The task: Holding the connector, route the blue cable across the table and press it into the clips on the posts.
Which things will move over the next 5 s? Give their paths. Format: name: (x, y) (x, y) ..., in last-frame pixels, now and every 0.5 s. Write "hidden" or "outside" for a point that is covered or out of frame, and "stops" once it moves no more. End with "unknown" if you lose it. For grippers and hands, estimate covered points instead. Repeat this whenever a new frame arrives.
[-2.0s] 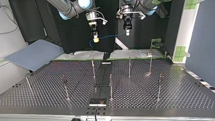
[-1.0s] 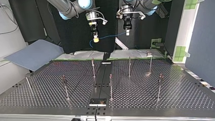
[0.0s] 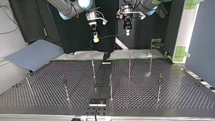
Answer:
blue cable: (114, 36) (114, 36) (114, 36) (114, 36) (114, 36) (114, 36) (114, 35) (115, 33) (116, 33) (119, 38) (124, 44)
robot's left gripper: (127, 34) (127, 34) (127, 34) (127, 34) (127, 34) (127, 34) (127, 34) (131, 32) (130, 32) (132, 38) (142, 46)
robot's right gripper: (97, 40) (97, 40) (97, 40) (97, 40) (97, 40) (97, 40) (97, 40) (96, 37) (96, 35) (101, 41) (106, 48)

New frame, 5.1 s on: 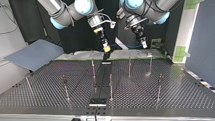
blue cable: (125, 45) (131, 46) (135, 49) (138, 54) (143, 60) (148, 66) (151, 70) (152, 73) (153, 75) stops
robot's left gripper: (144, 47) (155, 47) (158, 53) (162, 56) (163, 64) (166, 71) (167, 75) (171, 79) (175, 87) (179, 91) (174, 89)
robot's right gripper: (107, 48) (113, 50) (117, 53) (120, 58) (123, 64) (126, 70) (129, 76) (129, 78) (129, 77) (125, 78) (125, 78)

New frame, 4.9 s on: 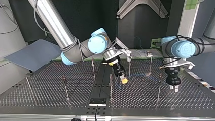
blue cable: (152, 76) (153, 77) (152, 76) (151, 75) (151, 75) (151, 76) (151, 76) (152, 76) (152, 76) (152, 75) (151, 72)
robot's left gripper: (174, 90) (174, 82) (168, 71) (168, 67) (162, 63) (156, 69) (151, 72) (147, 78) (145, 82) (146, 81) (148, 74)
robot's right gripper: (125, 78) (125, 78) (125, 78) (125, 78) (124, 78) (124, 79) (123, 79) (123, 79) (123, 79) (123, 79) (119, 75)

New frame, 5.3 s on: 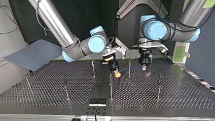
blue cable: (150, 70) (147, 63) (145, 61) (145, 61) (145, 62) (145, 64) (145, 67) (145, 69) (145, 69) (144, 65) (143, 60)
robot's left gripper: (144, 69) (138, 59) (136, 56) (136, 56) (137, 58) (138, 61) (138, 65) (140, 70) (140, 69) (137, 63) (137, 56)
robot's right gripper: (118, 72) (117, 69) (116, 61) (115, 60) (114, 61) (112, 61) (110, 63) (108, 65) (109, 66) (107, 66) (107, 66)

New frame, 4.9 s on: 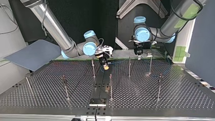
blue cable: (144, 61) (143, 64) (142, 67) (141, 67) (140, 68) (140, 68) (140, 68) (139, 69) (139, 69) (138, 68) (137, 67)
robot's left gripper: (138, 57) (133, 55) (128, 55) (122, 56) (120, 63) (120, 66) (122, 64) (121, 63) (122, 65) (121, 68) (122, 70)
robot's right gripper: (107, 66) (107, 66) (105, 67) (105, 66) (105, 67) (105, 67) (105, 67) (104, 67) (103, 70) (99, 72) (94, 73)

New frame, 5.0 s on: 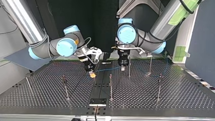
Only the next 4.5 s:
blue cable: (137, 67) (135, 67) (133, 68) (133, 68) (133, 69) (133, 68) (132, 68) (132, 71) (131, 73) (129, 75)
robot's left gripper: (122, 70) (121, 70) (119, 74) (120, 77) (120, 81) (122, 75) (122, 77) (122, 80) (120, 86) (123, 90)
robot's right gripper: (94, 73) (93, 74) (86, 77) (89, 75) (88, 75) (89, 75) (88, 76) (86, 77) (84, 79) (83, 82)

